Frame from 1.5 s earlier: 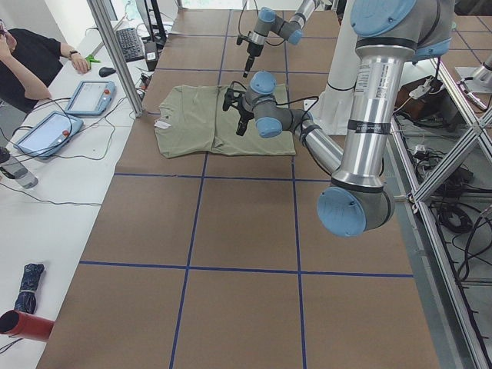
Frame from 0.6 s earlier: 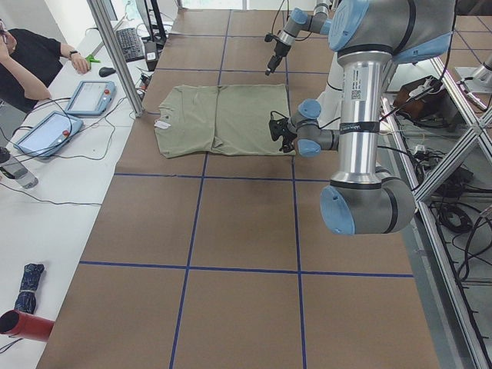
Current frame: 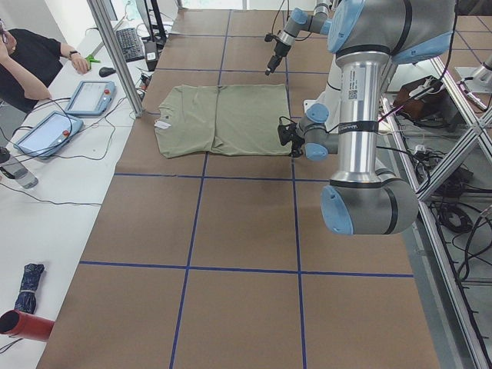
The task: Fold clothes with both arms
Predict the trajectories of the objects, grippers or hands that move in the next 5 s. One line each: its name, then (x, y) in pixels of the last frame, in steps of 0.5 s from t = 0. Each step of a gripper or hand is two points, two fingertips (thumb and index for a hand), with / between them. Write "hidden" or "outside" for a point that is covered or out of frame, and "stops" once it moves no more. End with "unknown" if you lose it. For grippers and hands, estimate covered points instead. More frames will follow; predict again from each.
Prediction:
robot's left gripper: (290, 155)/(287, 142) (292, 155)/(289, 143) (292, 155)/(290, 144) (293, 155)/(291, 145) (292, 154)/(291, 148) (292, 145)/(292, 145) (292, 131)/(292, 130) (292, 128)/(292, 128) stops
robot's right gripper: (266, 76)/(270, 74) (265, 76)/(270, 74) (265, 76)/(270, 74) (265, 76)/(270, 74) (266, 76)/(270, 74) (267, 80)/(272, 77) (275, 85)/(280, 82) (278, 86)/(283, 82) (279, 87)/(283, 84) (279, 88)/(282, 85) (280, 86)/(280, 86)

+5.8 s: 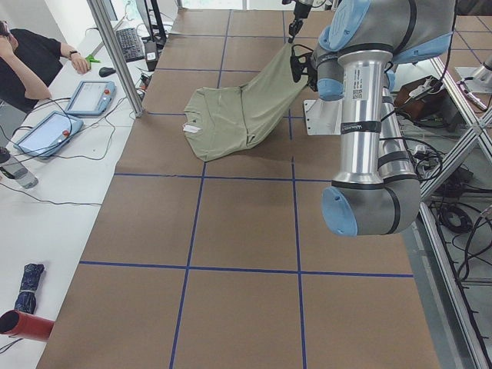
olive green shirt: (244, 111) (240, 118) (233, 120) (228, 122) (228, 122) (228, 123) (228, 123) (228, 123) (228, 123) (227, 123) (224, 126)
robot's left gripper: (308, 86)/(308, 85) (288, 91)/(288, 90) (241, 109)/(241, 109) (214, 122)/(214, 122) (206, 141)/(206, 140) (211, 146)/(211, 145) (212, 144)/(213, 141) (228, 145)/(232, 131) (254, 152)/(255, 136) (259, 152)/(259, 143) (259, 148)/(259, 148)
robot's right gripper: (289, 45)/(289, 45) (278, 40)/(278, 40) (245, 53)/(245, 53) (217, 59)/(217, 59) (198, 68)/(199, 68) (197, 73)/(198, 72) (198, 81)/(200, 78) (200, 80)/(206, 72) stops

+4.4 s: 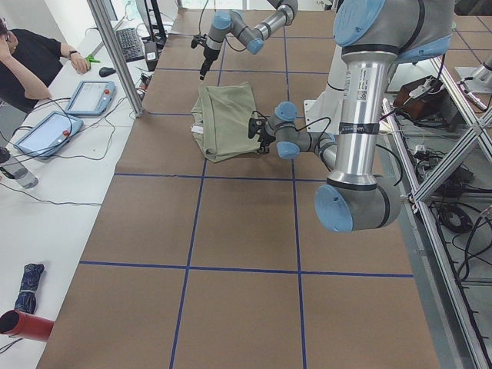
olive green shirt: (228, 123) (224, 125) (221, 128) (213, 132) (202, 139) (199, 141) stops
hand on the left: (8, 37)/(2, 34) (8, 37)/(2, 34) (8, 37)/(2, 34) (7, 37)/(2, 34) (7, 36)/(2, 33) (7, 36)/(2, 33) (6, 37)/(2, 33) (6, 38)/(2, 34) (5, 41)/(2, 37) (5, 43)/(1, 40) (4, 46)/(1, 42)
robot's left gripper: (259, 152)/(259, 142) (259, 148)/(259, 147) (245, 156)/(245, 156) (196, 171)/(196, 171) (152, 170)/(153, 170) (148, 163)/(153, 158) (162, 163)/(173, 150) (166, 165)/(177, 151) stops
robot's right gripper: (201, 79)/(206, 71) (201, 79)/(206, 71) (201, 79)/(206, 71) (201, 79)/(207, 71) (202, 80)/(207, 72) (204, 86)/(210, 79) (196, 102)/(202, 97) (200, 112)/(205, 106) (202, 115)/(207, 109) stops

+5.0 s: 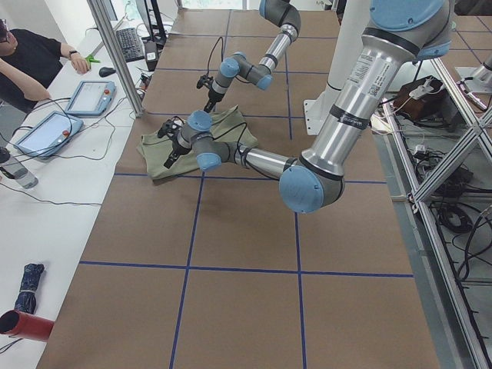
olive green shirt: (197, 143) (197, 143) (198, 142) (201, 141) (219, 128) (232, 118) stops
hand on the left: (4, 46)/(1, 42) (6, 41)/(2, 38) (7, 38)/(2, 34) (7, 37)/(2, 34) (8, 37)/(3, 34) (9, 37)/(3, 33) (9, 35)/(3, 32) (8, 35)/(3, 32) (6, 38)/(2, 34) (4, 46)/(1, 42) outside
robot's right gripper: (204, 116)/(207, 111) (204, 116)/(207, 112) (205, 113)/(205, 113) (213, 106)/(213, 106) (243, 96)/(243, 96) (256, 89)/(256, 89) (253, 88)/(253, 87) (249, 93)/(251, 84) (249, 106)/(249, 94) stops

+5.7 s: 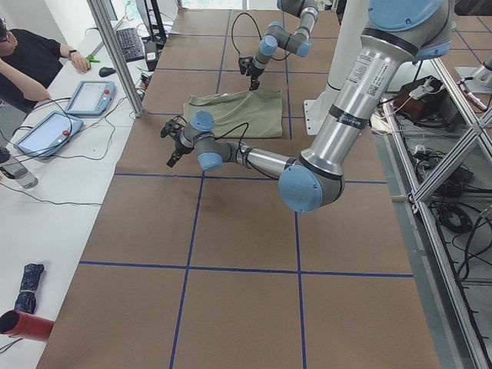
robot's left gripper: (170, 165)/(180, 151) (170, 164)/(181, 151) (170, 164)/(181, 150) (170, 164)/(181, 151) (171, 166)/(181, 152) (171, 166)/(182, 152) (172, 166)/(183, 152) (177, 160)/(186, 146) (208, 143)/(214, 126) (250, 134)/(252, 116) (274, 140)/(271, 124)
robot's right gripper: (250, 90)/(247, 77) (250, 86)/(248, 74) (240, 90)/(238, 79) (220, 97)/(219, 86) (216, 101)/(216, 92) (216, 102)/(216, 93) (217, 90)/(215, 81) (217, 84)/(215, 74) (223, 80)/(225, 72) (245, 79)/(249, 74) (255, 79)/(259, 76)

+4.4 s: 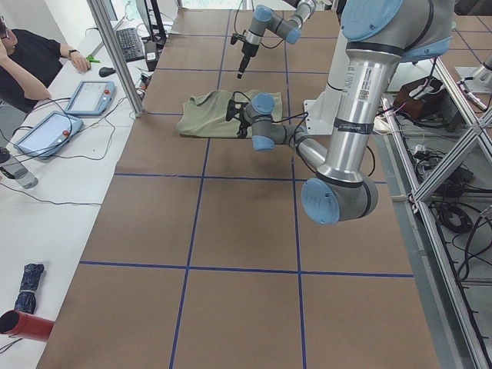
robot's left gripper: (246, 134)/(248, 116) (272, 140)/(270, 123) (279, 140)/(276, 126) (282, 136)/(278, 123) (282, 136)/(278, 124) (281, 135)/(278, 125) (280, 130)/(279, 129) stops
robot's right gripper: (243, 79)/(246, 73) (254, 79)/(259, 76) (256, 78)/(260, 77) (257, 80)/(261, 78) (258, 80)/(261, 78) (258, 81)/(262, 79) (261, 87)/(266, 85) (270, 96)/(276, 92) (271, 102)/(277, 98) (270, 104)/(276, 99) (270, 106)/(275, 102)

